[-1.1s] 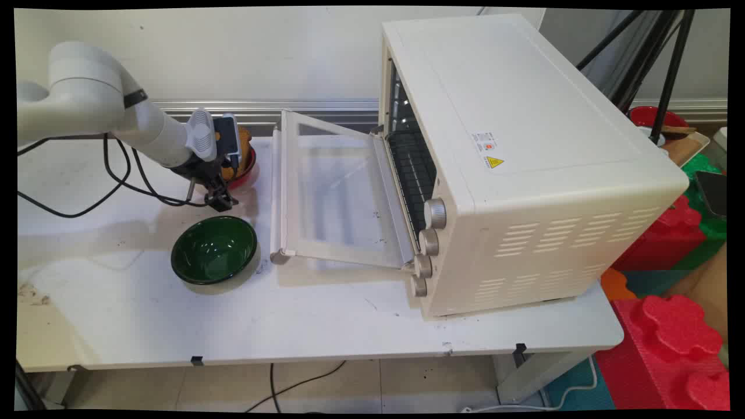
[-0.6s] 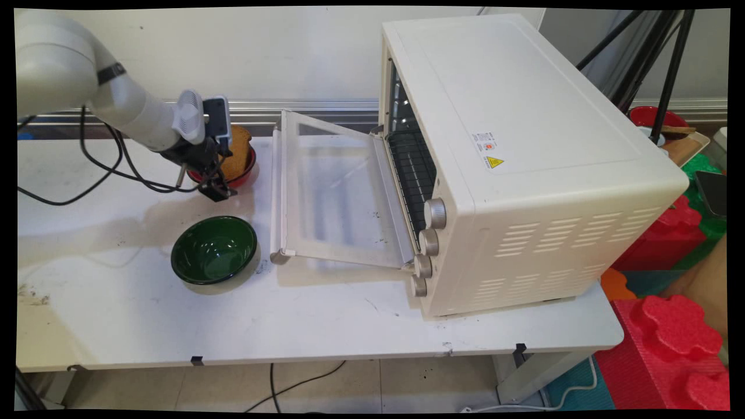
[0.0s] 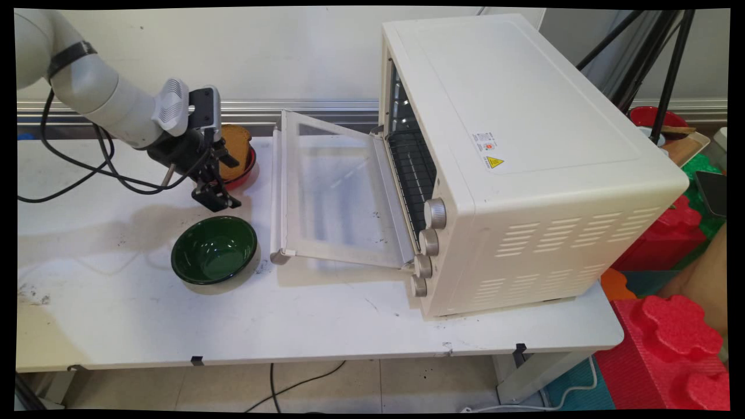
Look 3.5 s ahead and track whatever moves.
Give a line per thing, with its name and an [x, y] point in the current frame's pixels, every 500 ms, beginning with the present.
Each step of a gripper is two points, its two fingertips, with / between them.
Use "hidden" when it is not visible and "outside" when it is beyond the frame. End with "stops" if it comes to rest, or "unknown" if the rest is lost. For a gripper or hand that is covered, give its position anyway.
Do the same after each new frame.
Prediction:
oven door with glass window: [335, 192] [335, 192] [335, 192] [335, 192] [335, 192] [339, 189] [342, 184] [347, 174]
robot gripper: [228, 208]/[239, 203] [236, 213]/[246, 208] [242, 218]/[252, 213] [254, 210]/[260, 202] [267, 206]/[270, 198] [279, 200]/[280, 192] [287, 189]/[289, 182] [302, 175]/[303, 170]

